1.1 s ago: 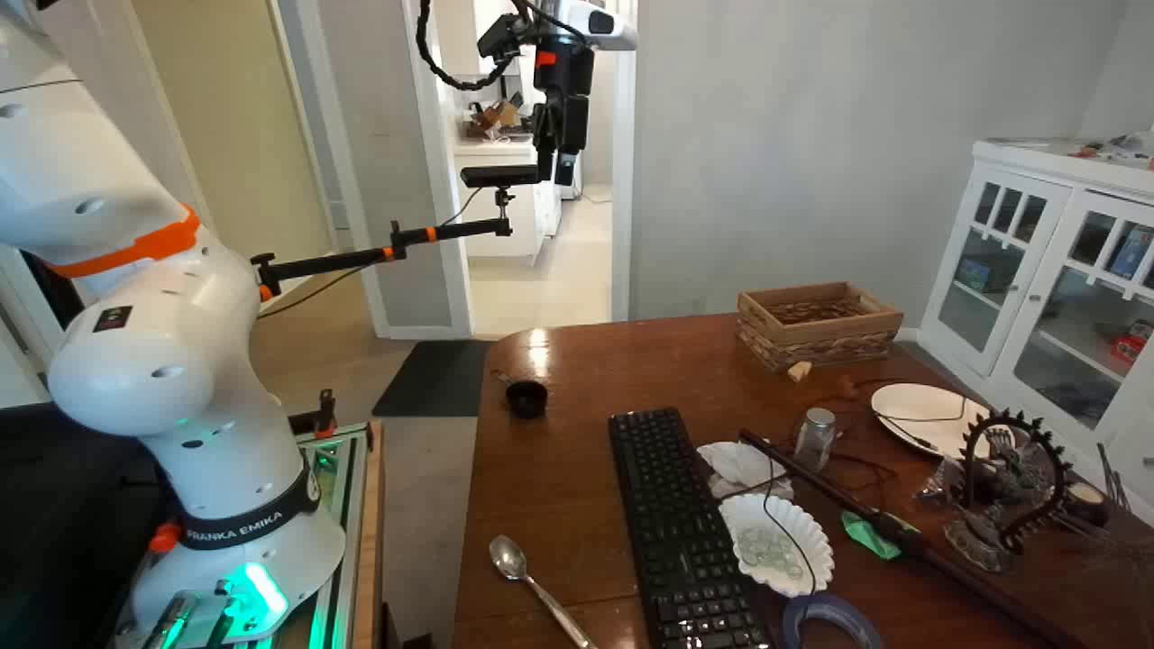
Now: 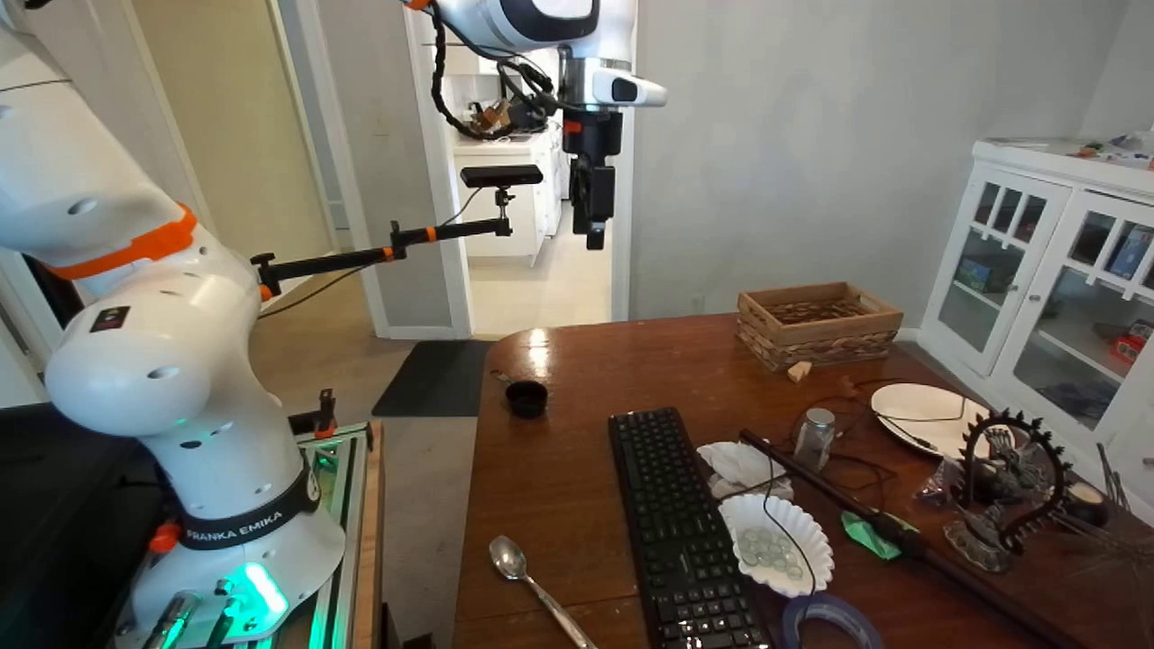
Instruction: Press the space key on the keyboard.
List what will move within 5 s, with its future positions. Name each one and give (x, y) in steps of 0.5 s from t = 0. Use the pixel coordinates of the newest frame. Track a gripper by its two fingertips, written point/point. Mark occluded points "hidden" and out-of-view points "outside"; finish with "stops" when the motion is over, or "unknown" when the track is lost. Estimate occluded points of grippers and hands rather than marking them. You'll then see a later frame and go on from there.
gripper: (596, 250)/(582, 236) (596, 318)/(591, 307) (597, 369)/(597, 369) (596, 398)/(596, 397) (610, 404)/(609, 404) (612, 445)/(612, 445) (624, 465)/(624, 465) (625, 480)/(625, 479) stops

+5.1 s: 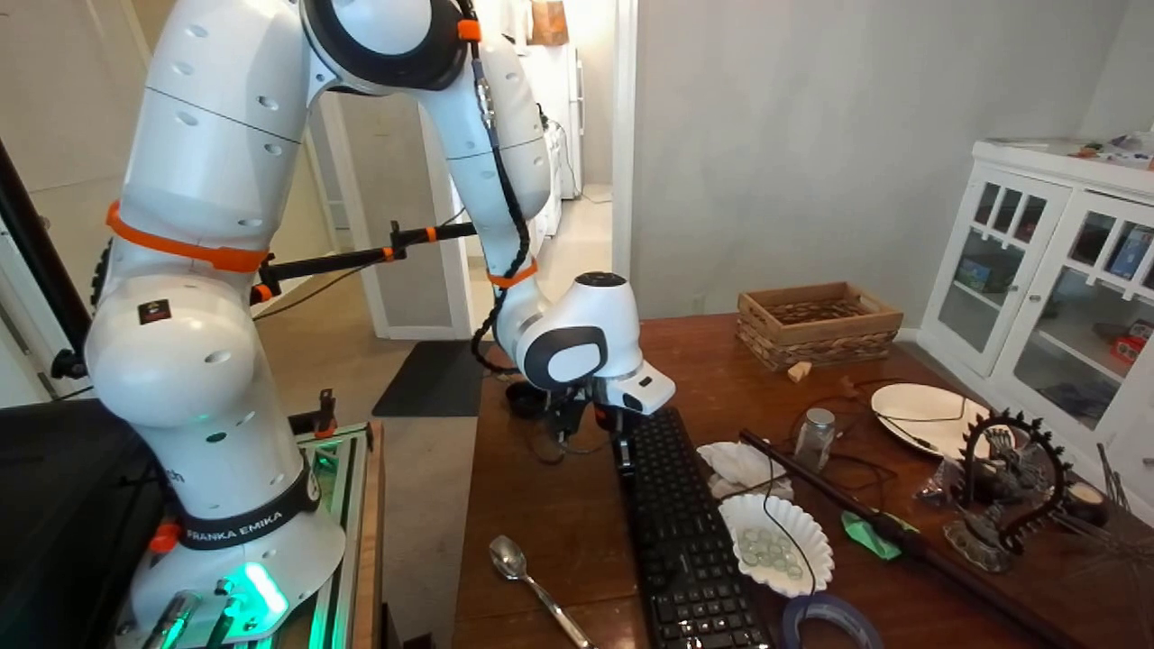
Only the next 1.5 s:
gripper: (628, 479)/(628, 479) (629, 471)/(629, 471) (620, 443)/(619, 439) (594, 409)/(590, 389)

